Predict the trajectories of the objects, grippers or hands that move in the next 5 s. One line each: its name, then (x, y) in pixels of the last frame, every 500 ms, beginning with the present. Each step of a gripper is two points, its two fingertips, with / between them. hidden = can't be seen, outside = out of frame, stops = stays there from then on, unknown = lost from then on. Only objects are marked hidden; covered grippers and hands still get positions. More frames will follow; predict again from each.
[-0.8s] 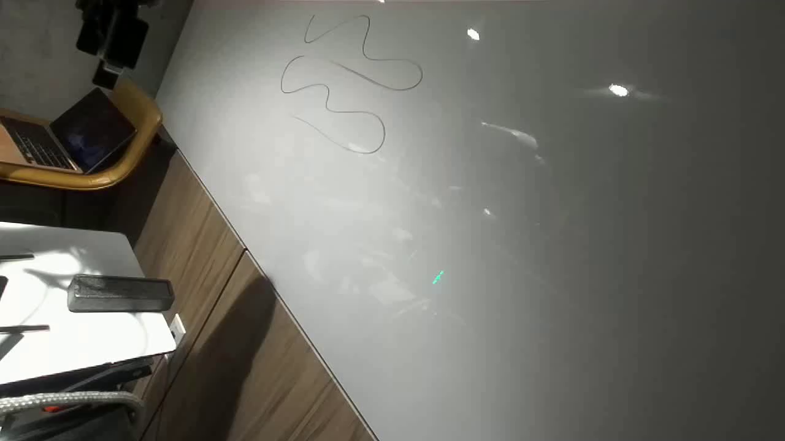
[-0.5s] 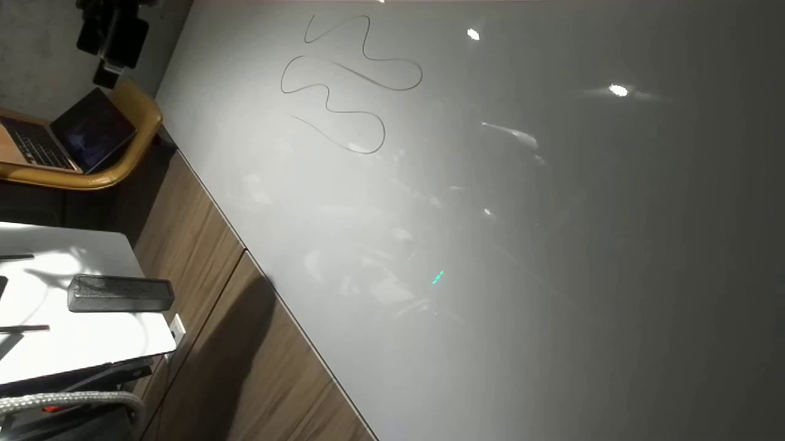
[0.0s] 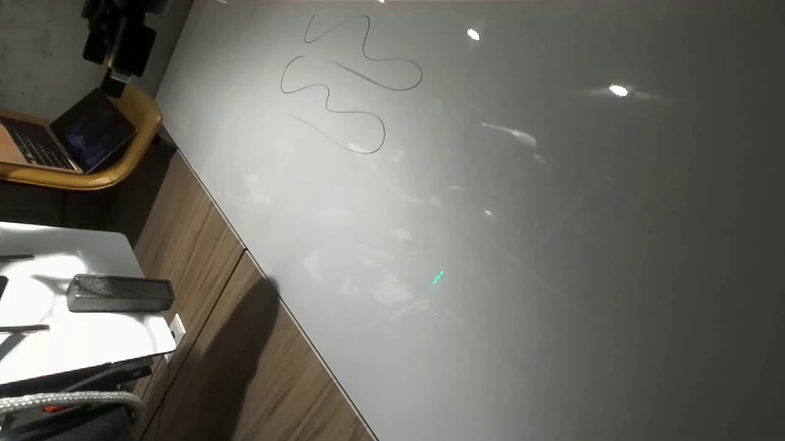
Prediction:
gripper: (107, 92)/(91, 61) (170, 150)/(144, 118) (196, 214)/(182, 185) (165, 244)/(162, 218) (141, 270)/(140, 241) (136, 291)/(129, 258) (136, 306)/(124, 272) (131, 313)/(120, 285) (129, 311)/(118, 292) (128, 312)/(113, 286) (132, 310)/(114, 279)

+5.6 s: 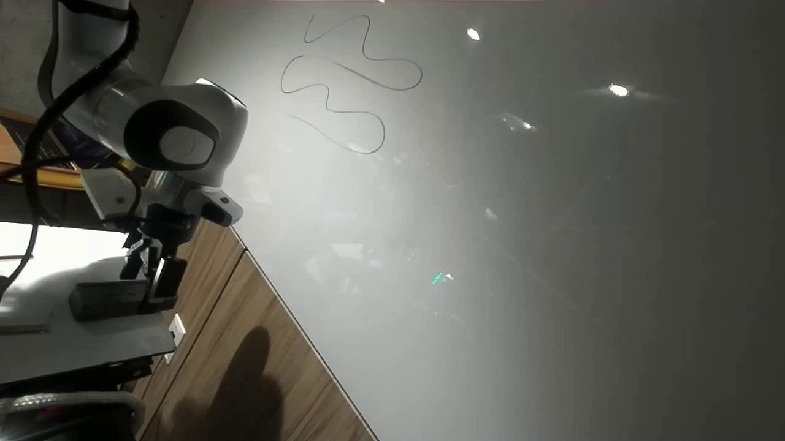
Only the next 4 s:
black whiteboard eraser: (123, 300) (123, 300) (123, 300) (144, 276) (171, 239) (232, 123) (296, 37) (340, 6) (352, 7)
gripper: (145, 312)/(128, 280) (150, 310)/(134, 279) (146, 309)/(135, 287) (145, 308)/(136, 290) (192, 249)/(177, 236) (240, 126)/(222, 121) (322, 19)/(305, 20) outside outside/(345, 2)

